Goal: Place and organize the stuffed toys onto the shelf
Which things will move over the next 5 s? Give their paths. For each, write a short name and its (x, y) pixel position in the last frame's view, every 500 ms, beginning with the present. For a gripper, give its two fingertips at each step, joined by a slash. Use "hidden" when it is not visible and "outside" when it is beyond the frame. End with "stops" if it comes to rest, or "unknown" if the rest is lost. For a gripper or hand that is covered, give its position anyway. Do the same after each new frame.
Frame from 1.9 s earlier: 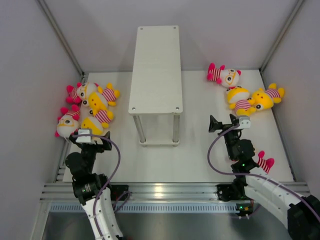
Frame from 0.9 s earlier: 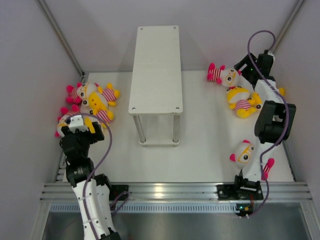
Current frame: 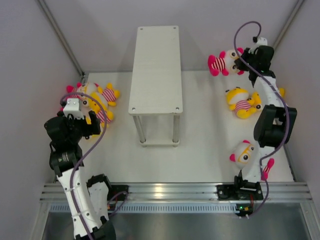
white and pink plush with glasses: (227, 62) (210, 45) (156, 70) (123, 84) (115, 87) (104, 67) (101, 57) (100, 56) (117, 49) (146, 37) (154, 30)
robot's left gripper: (80, 119)/(99, 119) (80, 98)/(100, 103) (88, 74)/(107, 89) (91, 70)/(105, 80) (102, 81)/(102, 81) (88, 61)/(88, 61) (83, 52)/(83, 52) (82, 52)/(82, 52) (80, 66)/(87, 62) (84, 76)/(91, 73) (85, 78)/(92, 75)
robot's right gripper: (235, 61)/(235, 61) (228, 29)/(229, 29) (160, 66)/(160, 66) (125, 80)/(125, 79) (117, 83)/(117, 82) (134, 88)/(148, 68) (119, 93)/(132, 82) (109, 86)/(112, 83) (146, 39)/(147, 39) (165, 44)/(166, 43) (170, 43)/(179, 37)

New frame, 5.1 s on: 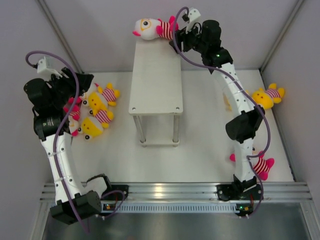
white and pink plush with glasses: (68, 123) (68, 123) (68, 123) (68, 123) (68, 123) (68, 123) (68, 123) (69, 121) (81, 108) (99, 92) (104, 98)
robot's left gripper: (85, 78)/(92, 75) (87, 79)/(94, 76) (88, 80)/(94, 77) (87, 80)/(94, 78) (85, 89)/(93, 88) (73, 115)/(85, 116) (58, 129)/(74, 128) (65, 125)/(76, 123) (68, 112)/(68, 112) (94, 107)/(95, 107) (100, 110)/(100, 111)
robot's right gripper: (170, 43)/(179, 36) (165, 32)/(176, 28) (163, 35)/(172, 31) (166, 31)/(172, 28) (164, 33)/(176, 28) (165, 34)/(181, 25) (167, 37)/(183, 26) (170, 41)/(187, 29) (177, 41)/(195, 25) (141, 64)/(153, 39) (123, 104)/(126, 80)

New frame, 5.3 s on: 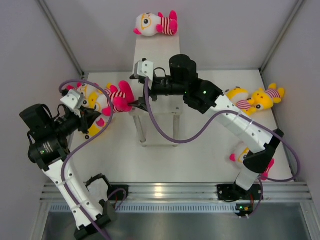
white and pink plush with glasses: (108, 101) (109, 100) (108, 99) (142, 51) (151, 42) (153, 41) (155, 41) stops
robot's left gripper: (99, 110)/(100, 111) (100, 110)/(101, 111) (94, 108)/(104, 114) (85, 107)/(104, 116) (85, 106)/(103, 115) (86, 109)/(103, 117) (80, 116)/(94, 120) (87, 100)/(97, 103) (82, 87)/(92, 87) (86, 85)/(97, 87) (85, 88)/(97, 88)
robot's right gripper: (127, 104)/(129, 80) (130, 107)/(133, 81) (121, 96)/(121, 96) (153, 41)/(153, 41) (166, 43)/(166, 43) (170, 42)/(170, 41) (167, 56)/(179, 42) (176, 58)/(189, 40) (182, 70)/(196, 49) (181, 79)/(194, 59) (178, 86)/(190, 66)

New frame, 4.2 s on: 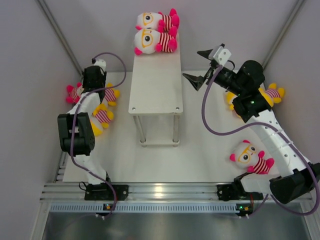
white and pink plush with glasses: (83, 93) (83, 93) (83, 92) (87, 91) (97, 95) (106, 101) (111, 109) (115, 123) (122, 114) (141, 86) (157, 63)
yellow plush with striped shirt: (103, 101) (103, 101) (103, 102) (105, 104) (114, 112) (123, 123) stops
yellow plush with striped shirt: (96, 123) (97, 124) (98, 124) (99, 128) (102, 136) (102, 141) stops
robot's left gripper: (86, 83)/(97, 84) (82, 82)/(93, 83) (86, 90)/(98, 90) (92, 94)/(93, 94) (107, 92)/(108, 92) (109, 89)/(109, 90) (113, 112)/(113, 113) (116, 131)/(117, 131) (117, 131)/(117, 132) (92, 113)/(110, 129) (85, 110)/(105, 123)
robot's right gripper: (183, 73)/(197, 52) (180, 83)/(192, 64) (175, 88)/(186, 69) (171, 90)/(182, 70) (172, 91)/(183, 71) (170, 78)/(183, 57) (154, 83)/(162, 63) (128, 104)/(130, 84) (120, 109)/(120, 108) (150, 65)/(150, 64) (172, 64)/(173, 64)

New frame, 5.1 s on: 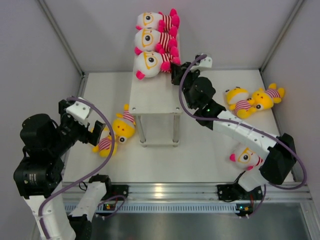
white and pink plush with glasses: (251, 158) (251, 158) (251, 158) (251, 158) (250, 157) (245, 151) (240, 118) (194, 88) (158, 87) (153, 84) (151, 83)
robot's left gripper: (84, 111)/(105, 123) (85, 111)/(105, 123) (92, 105)/(110, 116) (100, 100)/(116, 110) (103, 99)/(120, 113) (102, 99)/(118, 113) (100, 101)/(117, 115) (97, 101)/(114, 115) (95, 102)/(113, 116) (98, 102)/(115, 117) (106, 97)/(122, 112)
robot's right gripper: (173, 63)/(173, 63) (167, 62)/(177, 63) (202, 65)/(225, 66) (263, 127)/(278, 142) (262, 150)/(270, 168) (260, 159)/(260, 160) (249, 119)/(249, 120) (206, 66)/(206, 66) (163, 76)/(163, 76) (162, 71)/(175, 78) (174, 73)/(189, 75)

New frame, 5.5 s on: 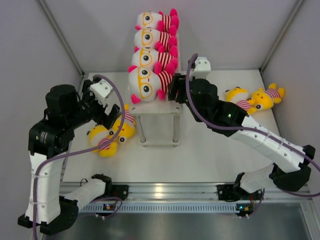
yellow plush with striped shirt: (241, 101) (241, 101) (241, 101) (241, 101) (241, 101) (240, 102) (237, 96) (211, 88) (174, 80) hidden hidden
robot's left gripper: (104, 97)/(121, 112) (104, 97)/(121, 112) (104, 97)/(121, 112) (101, 97)/(119, 112) (87, 106)/(107, 117) (88, 128)/(106, 135) (82, 130)/(100, 132) stops
robot's right gripper: (169, 84)/(183, 83) (175, 86)/(175, 86) (171, 89)/(177, 90) (187, 63)/(206, 66) (246, 82)/(258, 93) (245, 103)/(254, 115) (246, 108)/(246, 108) (201, 72)/(202, 72) (181, 82)/(181, 82) (171, 81)/(176, 81) (171, 81)/(179, 82)

